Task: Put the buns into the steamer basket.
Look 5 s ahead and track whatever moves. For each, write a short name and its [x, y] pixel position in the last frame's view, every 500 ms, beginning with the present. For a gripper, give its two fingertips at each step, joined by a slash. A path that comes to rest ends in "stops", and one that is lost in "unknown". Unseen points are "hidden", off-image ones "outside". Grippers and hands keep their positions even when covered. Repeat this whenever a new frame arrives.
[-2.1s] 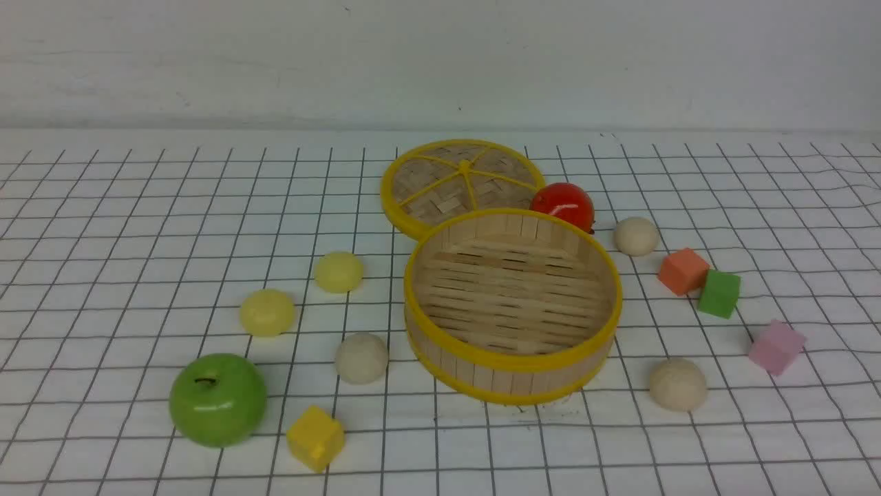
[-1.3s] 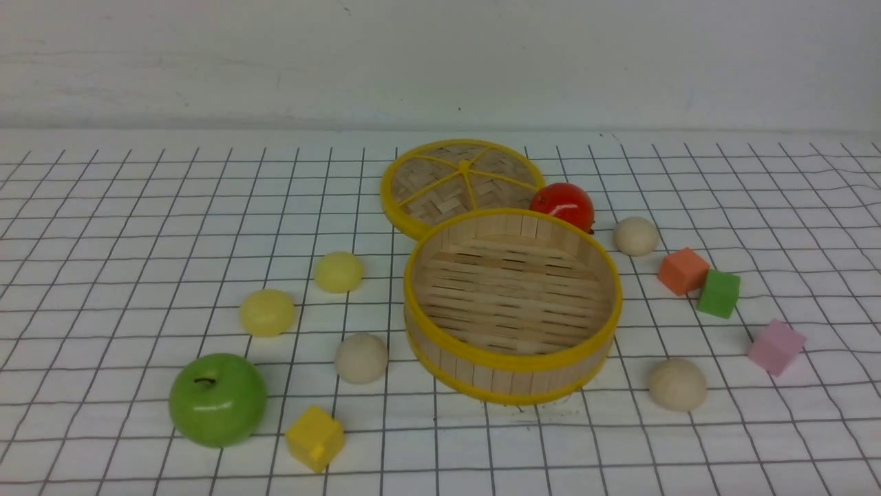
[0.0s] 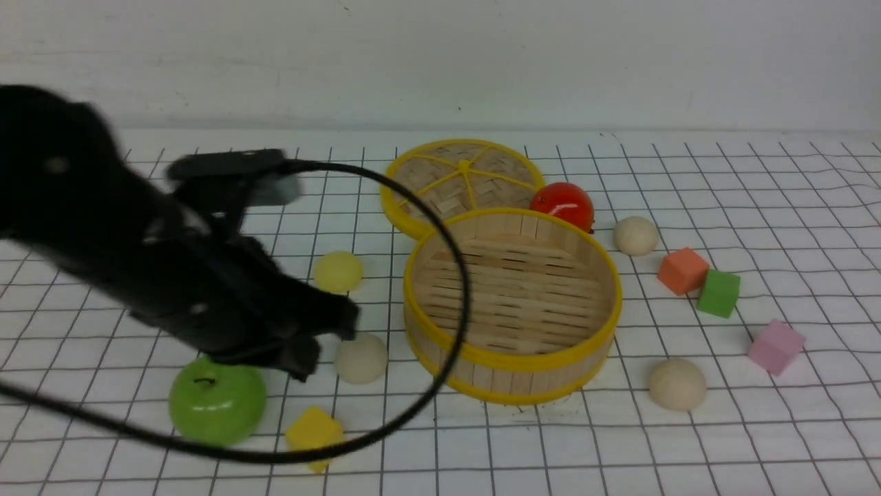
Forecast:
white bun: [362, 358] [362, 358] [362, 358] [362, 360] [365, 342] [493, 299] [489, 320] stops
robot's left gripper: [293, 360]/[293, 360] [360, 331]/[360, 331] [352, 331]/[378, 338] [349, 336]/[375, 345] [368, 328]/[368, 328] [490, 270]/[490, 270] [455, 280]/[501, 290] [269, 312]/[269, 312] [246, 291]/[270, 295] [249, 294]/[277, 299] [254, 295]/[277, 299]

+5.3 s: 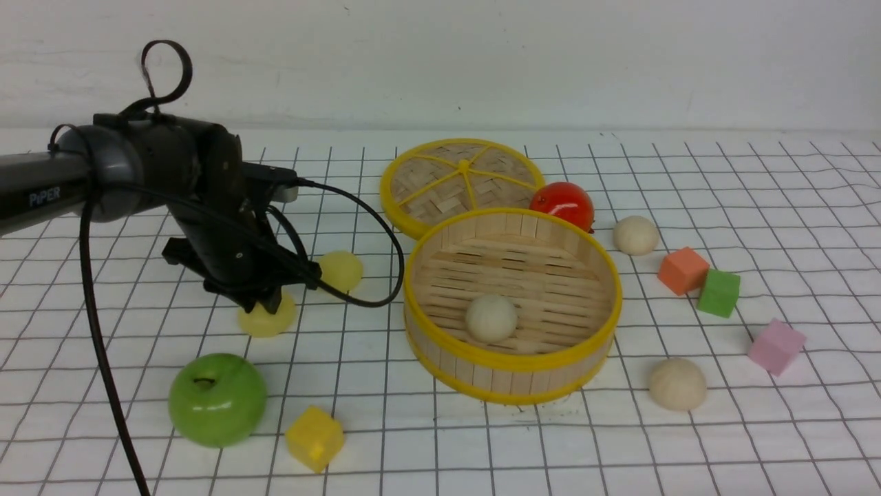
yellow bun: [267, 313] [279, 265] [468, 263] stops
yellow bun: [339, 271] [339, 271] [339, 271] [339, 271] [339, 271] [339, 271] [339, 271] [365, 256] [422, 222] [512, 247] [529, 256]
robot's left gripper: [257, 301]/[276, 305] [274, 262]/[274, 262] [467, 249]/[467, 249] [445, 233]/[479, 244] [331, 237]/[347, 241] [327, 245]/[350, 252] [331, 255]/[350, 261] [339, 255]/[339, 255] [368, 198]/[368, 198] [540, 231]/[544, 233] [516, 205]/[555, 218]

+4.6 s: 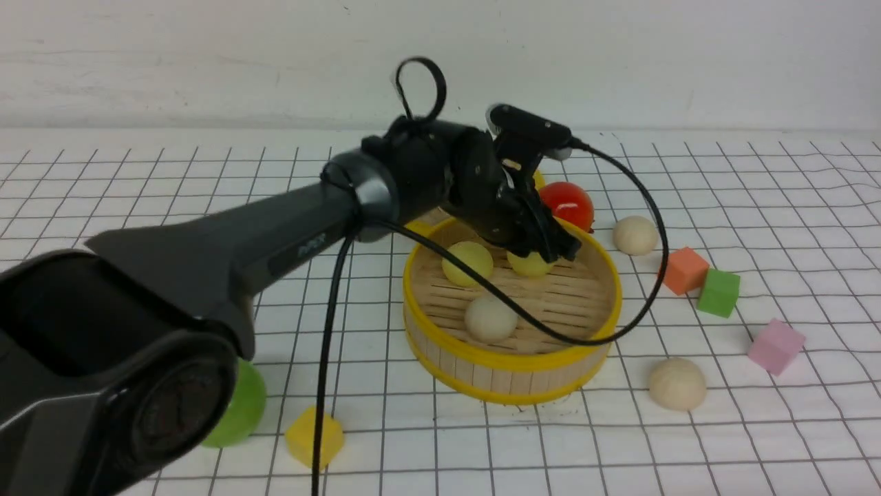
white bun: [677, 384] [677, 384] [677, 384] [677, 384] [677, 384] [677, 384] [677, 384] [677, 384] [679, 386] [683, 387] [606, 306]
robot's left gripper: [539, 234]/[547, 238] [511, 169]/[535, 176] [363, 212]/[363, 212] [183, 451]/[183, 451] [190, 483]/[190, 483] stops
robot's right gripper: outside outside outside outside outside [721, 377]/[749, 377] [673, 348]/[702, 349] [662, 360]/[690, 360] [665, 370]/[689, 369] [683, 371]/[684, 371] [616, 290]/[619, 289]

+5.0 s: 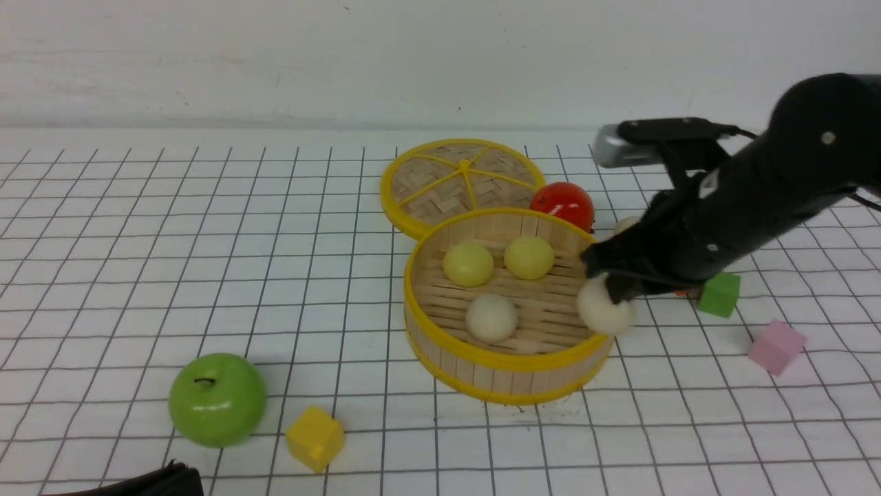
white bun: [606, 306] [549, 325] stops
white bun: [636, 236] hidden [636, 236] [636, 236] [636, 236] [636, 236] [637, 234] [642, 229] [653, 220] [635, 228] [586, 261]
robot's right gripper: [616, 290]/[619, 289] [549, 315]/[558, 313] [589, 251]/[637, 243] [639, 229]/[673, 228] [628, 221]/[660, 221] [629, 234]/[650, 234] [620, 219]/[650, 219] [621, 219]/[644, 219] [643, 223]/[645, 222] [657, 194]/[658, 194] [573, 249]/[574, 249]

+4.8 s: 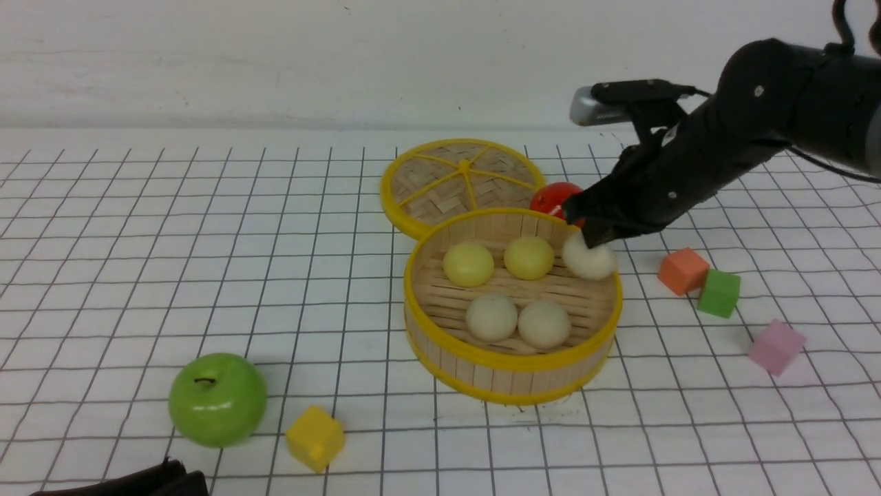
white bun: [589, 255] [581, 271] [573, 287] stops
robot's left gripper: [181, 479]/[199, 489] [181, 478]/[200, 490] [180, 478]/[201, 490] [180, 478]/[201, 490] [179, 477]/[202, 491] [178, 477]/[202, 491] [179, 480]/[204, 495] [177, 478]/[204, 494] outside outside outside
robot's right gripper: [592, 234]/[594, 234] [572, 259]/[575, 258] [562, 270]/[592, 261] [712, 310]/[713, 310] outside outside outside stops

